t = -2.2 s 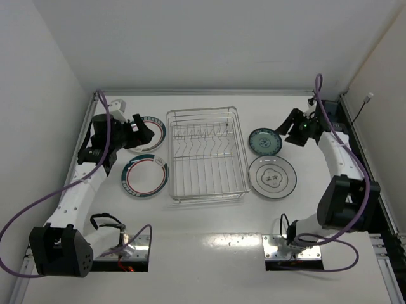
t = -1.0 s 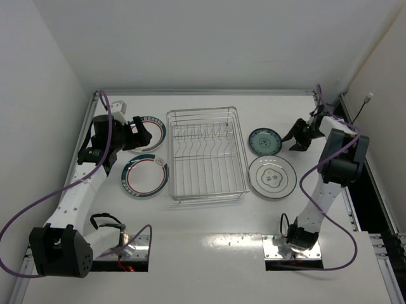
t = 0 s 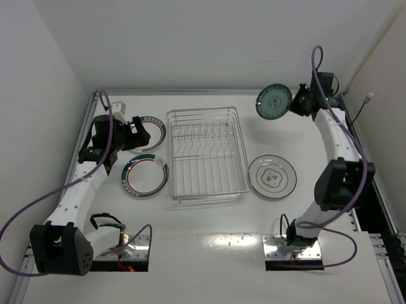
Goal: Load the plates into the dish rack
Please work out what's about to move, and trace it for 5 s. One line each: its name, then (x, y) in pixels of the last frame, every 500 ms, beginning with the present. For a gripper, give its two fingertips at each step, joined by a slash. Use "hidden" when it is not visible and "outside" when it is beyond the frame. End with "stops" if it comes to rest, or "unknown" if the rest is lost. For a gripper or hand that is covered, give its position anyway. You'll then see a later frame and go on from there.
small blue patterned plate: (274, 101) (241, 106) (234, 118) (229, 124) (235, 122) (233, 128) (231, 134) stops
robot's right gripper: (288, 108)/(288, 108) (254, 107)/(254, 107) (245, 116)/(245, 116) (241, 121)/(241, 121) (245, 117)/(245, 117) (242, 125)/(242, 125) (238, 130)/(238, 130) (246, 127)/(248, 127) (262, 127)/(266, 126) (290, 169)/(294, 174) (296, 174)/(300, 180)

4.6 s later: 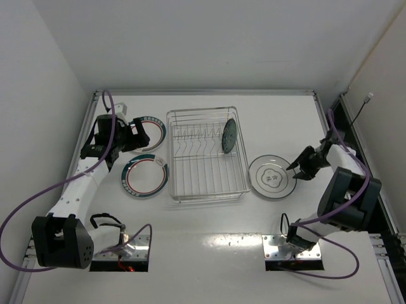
white plate with thin dark rim: (272, 177) (272, 177) (270, 174) (270, 158) (276, 111) (235, 116) (225, 120) (225, 127) (223, 133) stops
robot's left gripper: (132, 141)/(149, 138) (132, 141)/(149, 138) (131, 141)/(149, 137) (131, 141)/(149, 137) (133, 142)/(150, 138) (133, 142)/(151, 138) (134, 142)/(151, 139) (134, 142)/(151, 139) (114, 150)/(135, 141) (101, 159)/(120, 145) (115, 193)/(127, 174)
robot's right gripper: (288, 170)/(293, 175) (297, 177)/(301, 184) (286, 184)/(288, 186) (288, 172)/(289, 172) (293, 114)/(293, 115) (246, 116)/(246, 116) (237, 120)/(237, 120) (235, 125)/(235, 125) (227, 128)/(231, 127) (227, 111)/(242, 112) (224, 115)/(239, 116)

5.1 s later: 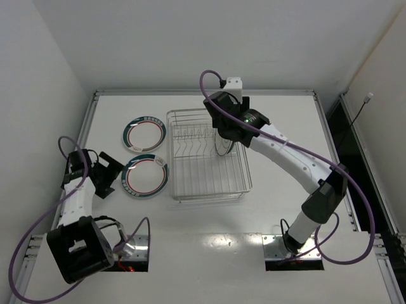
green and red rimmed plate: (145, 175) (145, 175) (145, 175) (143, 169) (135, 153) (154, 137) (177, 131) (194, 132) (223, 120) (225, 130) (221, 130)
robot's left gripper: (115, 188)/(127, 169) (121, 192)/(130, 177) (128, 189)/(133, 180) (131, 183)/(131, 181) (115, 158)/(115, 157) (126, 137)/(126, 137) (154, 132)/(154, 132) (158, 133)/(162, 130) (129, 147)/(145, 137) (124, 156)/(140, 146) (122, 160)/(138, 150)
robot's right gripper: (223, 116)/(239, 117) (231, 116)/(247, 118) (239, 116)/(255, 118) (248, 115)/(262, 118) (238, 113)/(252, 115) (214, 117)/(222, 119) (207, 125)/(210, 129) (213, 129)/(213, 129) (244, 113)/(244, 113) (238, 118)/(238, 118) (230, 116)/(230, 116)

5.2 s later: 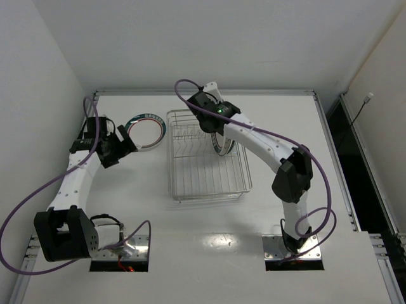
green and red rimmed plate: (145, 132) (145, 132) (145, 132) (145, 132) (147, 131) (143, 118) (140, 102) (187, 119) (207, 124) (216, 123) (216, 119)
robot's left gripper: (121, 160)/(137, 150) (122, 165)/(137, 155) (128, 174)/(139, 162) (132, 158)/(137, 147) (134, 147)/(136, 141) (134, 139)/(134, 139) (119, 106)/(119, 106) (169, 129)/(169, 129) (187, 134)/(187, 134) (158, 124)/(172, 115) (131, 134)/(149, 125)
robot's right gripper: (225, 120)/(225, 120) (226, 124)/(226, 124) (219, 124)/(229, 122) (229, 114)/(243, 112) (237, 123)/(252, 122) (245, 121)/(259, 120) (227, 128)/(239, 127) (228, 121)/(232, 123) (229, 128)/(229, 128) (239, 118)/(239, 118) (228, 122)/(228, 122)

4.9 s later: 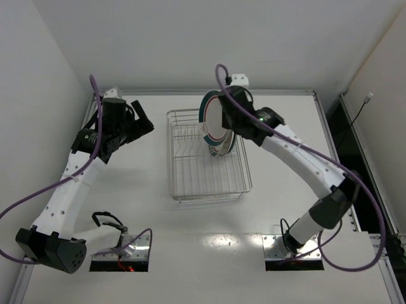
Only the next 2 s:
green and red rimmed plate: (215, 118) (219, 123) (214, 129) (213, 132) (213, 132)
robot's left gripper: (134, 133)/(152, 124) (127, 140)/(145, 131) (126, 141)/(145, 132) (124, 142)/(143, 134) (116, 143)/(135, 135)
robot's right gripper: (229, 116)/(229, 116) (228, 118)/(228, 118) (216, 126)/(216, 126) (213, 131)/(221, 131) (218, 116)/(242, 113)

